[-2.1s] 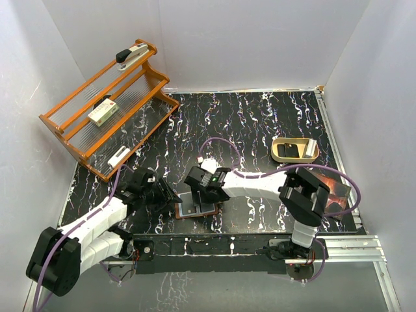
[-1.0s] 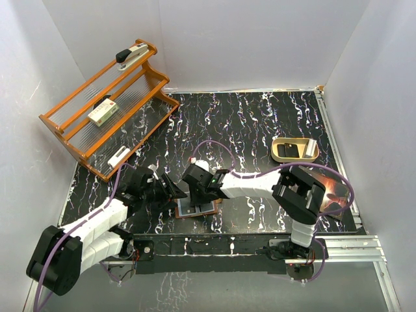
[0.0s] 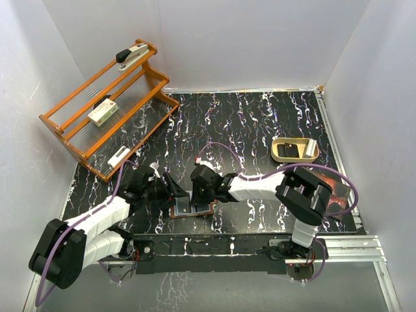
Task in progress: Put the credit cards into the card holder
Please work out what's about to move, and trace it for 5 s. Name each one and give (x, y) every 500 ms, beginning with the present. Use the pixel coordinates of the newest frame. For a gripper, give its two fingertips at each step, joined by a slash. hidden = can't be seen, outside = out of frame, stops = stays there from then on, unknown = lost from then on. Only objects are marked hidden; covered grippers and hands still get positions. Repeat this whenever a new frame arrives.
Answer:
robot's left gripper: (179, 201)/(187, 194) (176, 198)/(185, 190) (175, 200)/(184, 192) (176, 199)/(185, 192) (180, 196)/(188, 189) (180, 193)/(188, 186) (176, 193)/(186, 185) (176, 195)/(187, 188) (176, 198)/(187, 191) (178, 199)/(189, 192) (183, 196)/(192, 189)

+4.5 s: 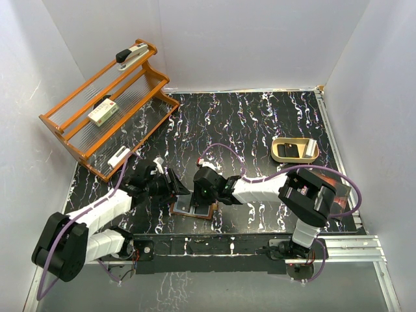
brown card holder: (193, 204) (197, 205) (201, 205) (202, 205) (202, 205) (202, 205) (201, 205) (195, 203) (185, 197) stops
robot's left gripper: (179, 199)/(189, 192) (183, 196)/(192, 189) (182, 198)/(191, 191) (181, 198)/(191, 190) (185, 198)/(194, 191) (189, 196)/(197, 190) (191, 196)/(194, 194) (188, 193)/(189, 193) (181, 187)/(182, 187) (182, 189)/(186, 188) (194, 191)/(203, 187)
robot's right gripper: (192, 203)/(194, 203) (196, 204)/(201, 203) (203, 201)/(208, 201) (201, 204)/(203, 204) (201, 204)/(203, 204) (201, 204)/(203, 204) (200, 204)/(203, 204) (199, 202)/(206, 202) (206, 186)/(218, 185) (211, 180)/(223, 180) (217, 175)/(231, 175)

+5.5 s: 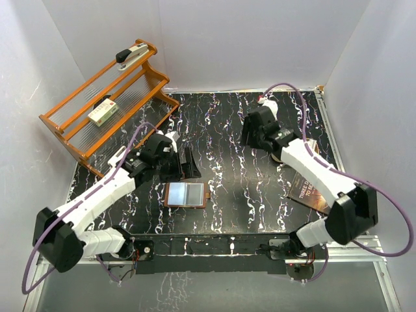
brown card holder: (186, 195) (186, 195) (186, 195) (186, 195) (186, 195) (186, 195) (186, 195) (186, 195) (187, 195) (191, 193) (200, 190)
black credit card: hidden (308, 148) (308, 148) hidden hidden hidden hidden hidden (288, 144) (250, 161) (218, 178)
robot's left gripper: (180, 179)/(200, 175) (169, 182)/(191, 184) (164, 187)/(185, 189) (163, 186)/(185, 188) (162, 185)/(184, 188) (162, 185)/(184, 187) (162, 185)/(184, 187) (156, 190)/(179, 190) (158, 193)/(173, 189) (171, 199)/(178, 196) (180, 199)/(185, 197)
robot's right gripper: (245, 140)/(261, 142) (287, 138)/(303, 143) (292, 139)/(307, 141) (300, 146)/(314, 147) (306, 146)/(315, 147) (311, 146)/(317, 146) (312, 145)/(314, 145) (309, 138)/(310, 138) (298, 135)/(300, 135) (250, 158)/(251, 159) (220, 174)/(222, 174)

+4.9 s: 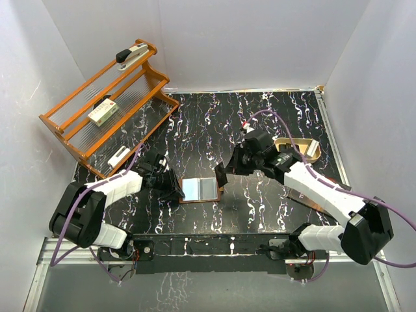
black credit card: (220, 175) (210, 187) (208, 187) (206, 188) (204, 188) (204, 188) (203, 187) (201, 188) (196, 189) (193, 191) (192, 193)
robot's right gripper: (225, 170)/(226, 170) (214, 182)/(215, 182) (209, 183)/(210, 183) (209, 185)/(210, 185) (209, 185)/(210, 185) (209, 185)/(210, 185) (209, 184)/(210, 184) (206, 184)/(207, 184) (201, 187)/(202, 187) (198, 189)/(199, 189) (198, 192)/(202, 192)

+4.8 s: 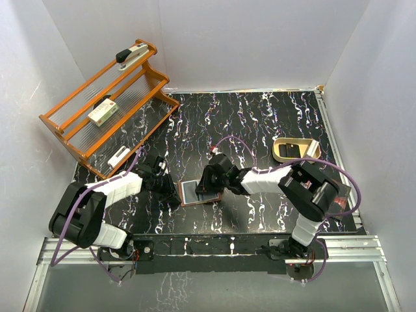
robot's left gripper: (180, 202)/(181, 201) (172, 194)/(185, 188) (165, 182)/(185, 177) (161, 186)/(181, 184) stops
robot's right gripper: (196, 190)/(199, 191) (199, 178)/(209, 178) (250, 142)/(263, 143) (289, 136)/(303, 136) (301, 144)/(314, 144) (304, 146)/(315, 147) (310, 149)/(317, 149) (313, 145)/(316, 145) (311, 143)/(313, 143) (308, 142)/(317, 142) (311, 146)/(319, 147)

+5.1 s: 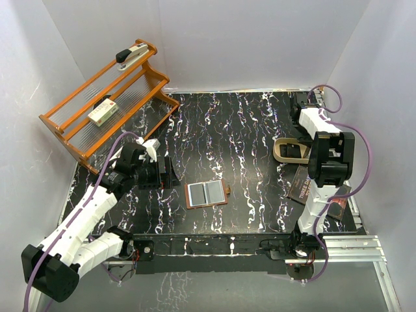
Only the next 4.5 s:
black credit card: hidden hidden hidden hidden (268, 150) (240, 157) (215, 163) (204, 164) (201, 171) (198, 179)
robot's left gripper: (159, 184)/(180, 183) (159, 184)/(180, 183) (159, 184)/(180, 183) (159, 185)/(180, 183) (168, 184)/(185, 180) (180, 172)/(188, 166) (192, 163)/(195, 159) (197, 161)/(198, 160) (196, 165)/(197, 164) (192, 176)/(193, 176)
robot's right gripper: (312, 146)/(318, 147) (314, 145)/(315, 145) (311, 143)/(312, 143) (311, 140)/(313, 140) (279, 138)/(281, 138) (242, 156)/(243, 156) (219, 158)/(220, 158) (209, 157)/(209, 157) (208, 162)/(213, 163) (213, 170)/(222, 171)

